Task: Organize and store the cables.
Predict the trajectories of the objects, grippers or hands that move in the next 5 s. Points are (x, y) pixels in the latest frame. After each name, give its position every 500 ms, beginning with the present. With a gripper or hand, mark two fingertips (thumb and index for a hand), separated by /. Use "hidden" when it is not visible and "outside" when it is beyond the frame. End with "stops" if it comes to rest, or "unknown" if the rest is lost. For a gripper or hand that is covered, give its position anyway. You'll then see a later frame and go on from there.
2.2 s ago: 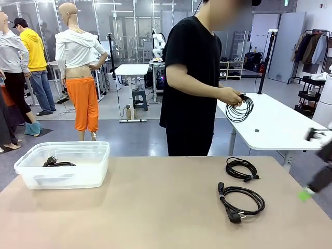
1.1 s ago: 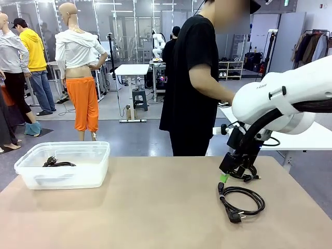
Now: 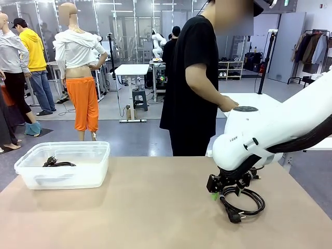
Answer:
coiled black power cord with plug: (241, 202) (242, 202) (243, 201) (244, 199) (244, 187) (243, 183) (239, 182) (213, 181) (169, 180) (159, 186) (149, 192)
thin coiled black cable: hidden hidden hidden hidden hidden hidden hidden hidden (197, 91) (176, 92) (154, 93)
hand on the left: (238, 104)/(236, 110) (238, 102)/(236, 107) (237, 99)/(235, 104) (236, 97)/(235, 102) (233, 96)/(233, 102) outside outside outside (197, 90)/(197, 94) (175, 91)/(176, 95) (153, 92)/(155, 96)
hand on the right: outside outside outside (231, 92)/(234, 97) (229, 90)/(232, 94) outside outside outside (202, 88)/(200, 92) (179, 89)/(178, 93) (156, 90)/(155, 94)
robot's right gripper: (236, 196)/(215, 199) (230, 199)/(218, 200) (230, 200)/(221, 201) (228, 200)/(224, 200) (229, 181)/(224, 182) (227, 174)/(222, 175) (227, 174)/(222, 175) (198, 172)/(194, 173) (147, 175)/(142, 177) (131, 183)/(126, 185) (139, 189)/(120, 193)

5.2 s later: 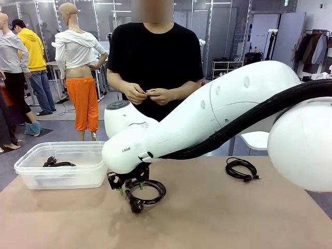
thin coiled black cable: (146, 94) hidden hidden hidden hidden (204, 90) (204, 90) (203, 91) (205, 95) (204, 98) (204, 98)
small grey cable tie: (145, 93) hidden hidden hidden hidden (204, 89) (203, 88) (203, 89) (204, 94) (201, 95) (202, 95)
hand on the left: (144, 92)/(146, 96) outside (181, 90)/(180, 95) (187, 89)/(187, 94) (195, 88)/(195, 93) (202, 87)/(204, 92) (202, 87)/(203, 92) (202, 88)/(203, 94) (203, 92)/(204, 98) (201, 95)/(203, 99) (200, 95)/(203, 100)
hand on the right: (147, 91)/(146, 94) outside outside outside outside (206, 87)/(204, 91) (205, 87)/(204, 91) (204, 88)/(203, 92) (204, 95)/(205, 99) stops
robot's left gripper: outside outside (8, 166)/outside (44, 171)/(23, 165) (55, 171)/(31, 166) (67, 174)/(41, 171) (125, 177)/(92, 179) (141, 176)/(112, 177) (143, 178)/(116, 179) (142, 179)/(116, 180) (138, 185)/(113, 186)
robot's right gripper: (140, 188)/(120, 193) (147, 172)/(124, 175) (177, 157)/(156, 160) (217, 161)/(202, 170) (220, 162)/(205, 171) (230, 155)/(217, 164) (299, 146)/(299, 161) outside outside outside outside

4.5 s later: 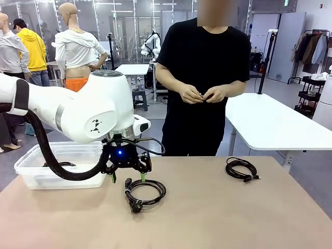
coiled black power cord with plug: (145, 194) (145, 194) (145, 194) (145, 194) (146, 194) (147, 187) (148, 180) (144, 174) (142, 173) (127, 145) (97, 134)
thin coiled black cable: (204, 98) (204, 98) (204, 98) (204, 97) (205, 97) (205, 97) (205, 97) (205, 99) (205, 103) (204, 112) (203, 130)
small grey cable tie: (201, 95) (202, 95) (203, 96) (204, 96) (204, 95) (205, 96) (205, 96) (206, 99) (206, 102) (208, 112) (204, 133)
hand on the left: (201, 95)/(203, 99) (200, 95)/(203, 100) (202, 95)/(202, 100) (203, 94)/(203, 99) (203, 93)/(204, 98) (203, 94)/(204, 98) (203, 94)/(204, 98) (205, 98)/(203, 102) (204, 100)/(202, 107) (198, 109)/(194, 116) (198, 125)/(195, 131)
hand on the right: (203, 98)/(206, 101) (203, 96)/(205, 101) (204, 95)/(203, 98) (206, 94)/(204, 96) (206, 92)/(205, 95) (206, 93)/(205, 96) (206, 94)/(205, 96) (207, 95)/(206, 98) (209, 99)/(208, 102) (210, 108)/(210, 114) (205, 124)/(208, 129)
robot's left gripper: (142, 179)/(116, 180) (138, 185)/(113, 186) (143, 189)/(120, 190) (144, 188)/(123, 189) (134, 192)/(129, 192) (135, 192)/(130, 192) (136, 181)/(132, 181) (129, 162)/(124, 162) (128, 163)/(123, 163) (121, 139)/(117, 139) (78, 119)/(74, 118)

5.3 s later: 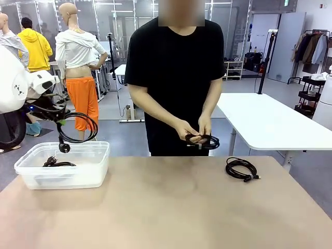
coiled black power cord with plug: (77, 130) (63, 141) (60, 151) (58, 160) stops
thin coiled black cable: (202, 142) (208, 177) (190, 192) (176, 205) stops
small grey cable tie: (200, 146) (192, 181) (173, 193) (158, 203) stops
hand on the left: (199, 135)/(197, 140) (172, 142)/(174, 145) (154, 147)/(155, 151) (142, 151)/(142, 156) (150, 154)/(147, 160) (157, 153)/(154, 158) (157, 148)/(155, 153) (160, 143)/(157, 148) (143, 142)/(140, 147) (125, 144)/(123, 150) (124, 146)/(123, 151)
hand on the right: (201, 133)/(206, 139) (223, 171)/(229, 173) (206, 176)/(216, 184) (197, 173)/(207, 184) (213, 146)/(216, 151) (216, 153)/(220, 156) (216, 154)/(220, 157) (218, 153)/(221, 156) (198, 150)/(200, 155) (176, 151)/(178, 155) (174, 150)/(176, 156)
robot's left gripper: (64, 122)/(60, 122) (49, 133)/(45, 133) (46, 148)/(42, 147) (49, 150)/(33, 147) (50, 148)/(31, 144) (51, 148)/(30, 144) (51, 148)/(30, 144) (51, 148)/(30, 144) (50, 143)/(31, 137) (15, 145)/(4, 133) outside

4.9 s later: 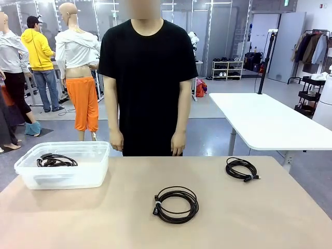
hand on the left: (122, 146)/(121, 151) (132, 147)/(130, 153) (135, 148)/(133, 154) (135, 148)/(133, 154) (135, 148)/(133, 154) outside outside (135, 148)/(133, 154) outside outside outside
hand on the right: (172, 150)/(174, 156) (181, 150)/(183, 156) (185, 150)/(186, 155) stops
robot's left gripper: outside outside outside (72, 189)/(73, 164) (122, 206)/(119, 180) (119, 200)/(115, 175) (142, 203)/(128, 185) (164, 190)/(140, 184) (168, 201)/(144, 199) (166, 206)/(145, 205) (164, 207)/(149, 206)

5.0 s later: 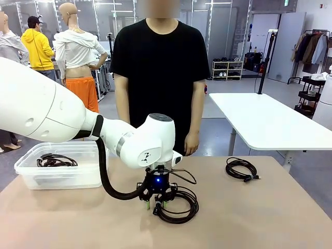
thin coiled black cable: (176, 205) (169, 190) (162, 175) (158, 170) (155, 169) (103, 140) (83, 134) (71, 135) (59, 135) (58, 148) (56, 156)
robot's left gripper: (164, 207)/(149, 206) (161, 206)/(157, 206) (149, 174)/(145, 173) (140, 167)/(136, 166) (137, 163)/(133, 162) (86, 131)/(83, 130) (50, 136)/(47, 135) (42, 136)/(39, 135) (45, 134)/(42, 134) (47, 148)/(44, 148) (47, 153)/(30, 148)

